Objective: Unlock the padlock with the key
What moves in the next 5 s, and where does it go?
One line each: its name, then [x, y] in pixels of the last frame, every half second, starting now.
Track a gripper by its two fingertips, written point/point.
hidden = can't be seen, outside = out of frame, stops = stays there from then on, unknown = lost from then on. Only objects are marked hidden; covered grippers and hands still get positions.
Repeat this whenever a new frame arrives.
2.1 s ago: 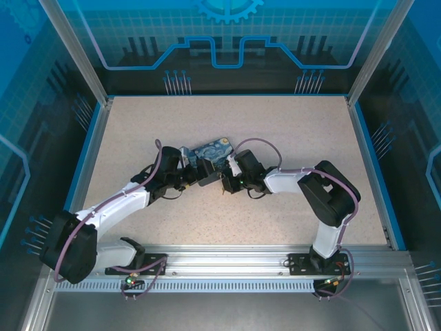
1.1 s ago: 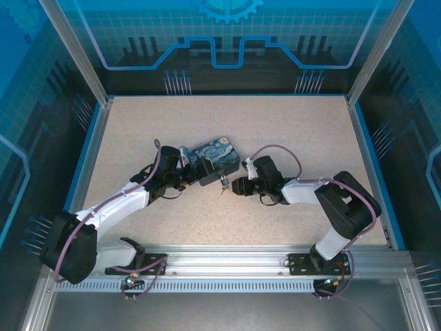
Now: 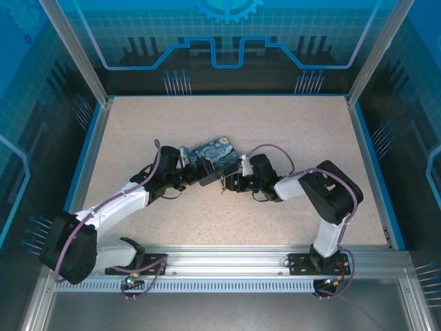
Starry Night patterned tin box: [214, 161] [213, 161] [213, 161] [212, 161] [212, 160] [215, 160] [218, 158] [220, 157] [221, 156] [223, 153] [226, 153]
small blue padlock: [223, 180] [222, 180] [221, 180] [221, 180] [221, 180] [222, 180] [224, 178] [226, 177] [227, 173] [234, 166] [239, 165]
small metal keys on a ring: [223, 190] [222, 190] [221, 190] [220, 190] [220, 190] [220, 189] [221, 188] [222, 186] [223, 183] [230, 174] [236, 173]
robot's left gripper: [195, 179]/[212, 169] [195, 178]/[212, 169] [196, 178]/[212, 168] [194, 177]/[211, 167] [177, 174]/[197, 164] [170, 174]/[193, 167] [174, 172]/[196, 165] [177, 171]/[199, 164] [180, 172]/[201, 164] [183, 171]/[205, 163] [187, 171]/[208, 164]
robot's right gripper: [224, 182]/[229, 182] [223, 181]/[227, 181] [222, 183]/[226, 182] [222, 183]/[224, 182] [223, 182]/[224, 182] [224, 182]/[224, 182] [226, 181]/[226, 181] [227, 178]/[227, 178] [228, 175]/[228, 175] [235, 168]/[235, 168] [241, 168]/[241, 168]

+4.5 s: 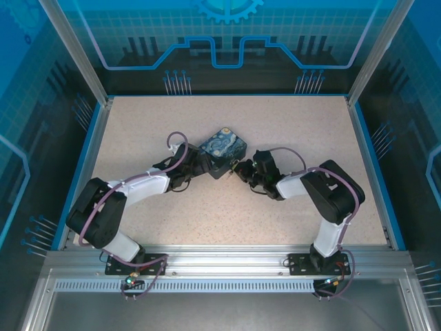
small blue padlock: [234, 166] [239, 165] [244, 166] [244, 165] [247, 164] [254, 161] [276, 167] [283, 172] stops
small metal keys on a ring: [230, 174] [236, 173] [241, 175] [241, 174] [243, 172] [249, 170] [269, 173] [277, 177] stops
robot's left gripper: [183, 171]/[205, 163] [187, 171]/[208, 164] [181, 182]/[203, 176] [180, 184]/[201, 178] [177, 181]/[199, 173] [176, 181]/[198, 173] [174, 180]/[197, 173] [168, 174]/[191, 168] [147, 157]/[174, 155] [134, 164]/[159, 162] [141, 158]/[164, 157]
robot's right gripper: [235, 168]/[235, 168] [241, 168]/[241, 168] [247, 168]/[247, 168] [246, 165]/[246, 166] [249, 165]/[249, 165] [255, 162]/[255, 162] [276, 169]/[277, 169] [290, 163]/[303, 178] [312, 148]/[333, 163] [309, 160]/[333, 168] [290, 156]/[314, 156]

